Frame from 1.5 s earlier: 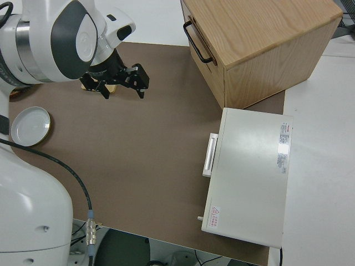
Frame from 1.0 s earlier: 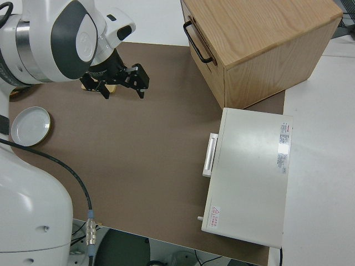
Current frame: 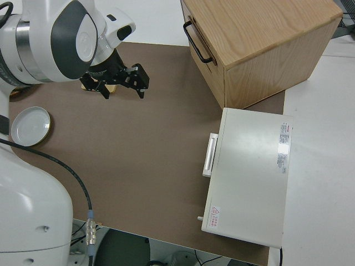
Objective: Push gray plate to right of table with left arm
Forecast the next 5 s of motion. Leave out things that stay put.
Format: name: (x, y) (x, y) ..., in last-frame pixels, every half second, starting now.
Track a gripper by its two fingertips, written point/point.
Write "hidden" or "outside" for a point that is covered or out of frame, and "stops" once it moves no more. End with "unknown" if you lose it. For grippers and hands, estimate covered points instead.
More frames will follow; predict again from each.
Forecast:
gray plate: (30, 126) (30, 126) (30, 126) (30, 126) (30, 126) (30, 126) (30, 126) (30, 126) (31, 127) (32, 127) (41, 129)
left gripper: outside outside outside outside outside outside outside (16, 131)/(17, 129) (18, 132)/(20, 130) (17, 132)/(18, 130) (25, 134)/(26, 132)

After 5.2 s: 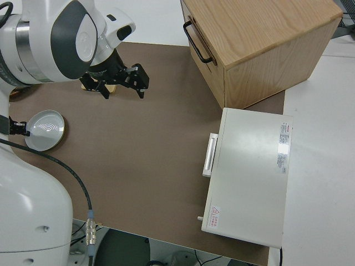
gray plate: (45, 130) (60, 133) (74, 136) (91, 138) (108, 140) (125, 142) (131, 143) (137, 144) (140, 143) stops
left gripper: (29, 135)/(30, 132) (44, 140)/(44, 137) (58, 144)/(59, 141) (75, 145)/(76, 142) (92, 145)/(94, 142) (109, 146)/(110, 142) (116, 147)/(118, 143) (124, 147)/(125, 144) (130, 146)/(132, 144) (95, 130)/(106, 127) (54, 111)/(75, 106)

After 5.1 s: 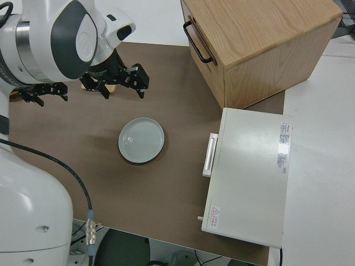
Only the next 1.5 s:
left gripper: (43, 106)/(67, 101) (41, 84)/(65, 79) (40, 69)/(64, 65) (40, 67)/(64, 63)

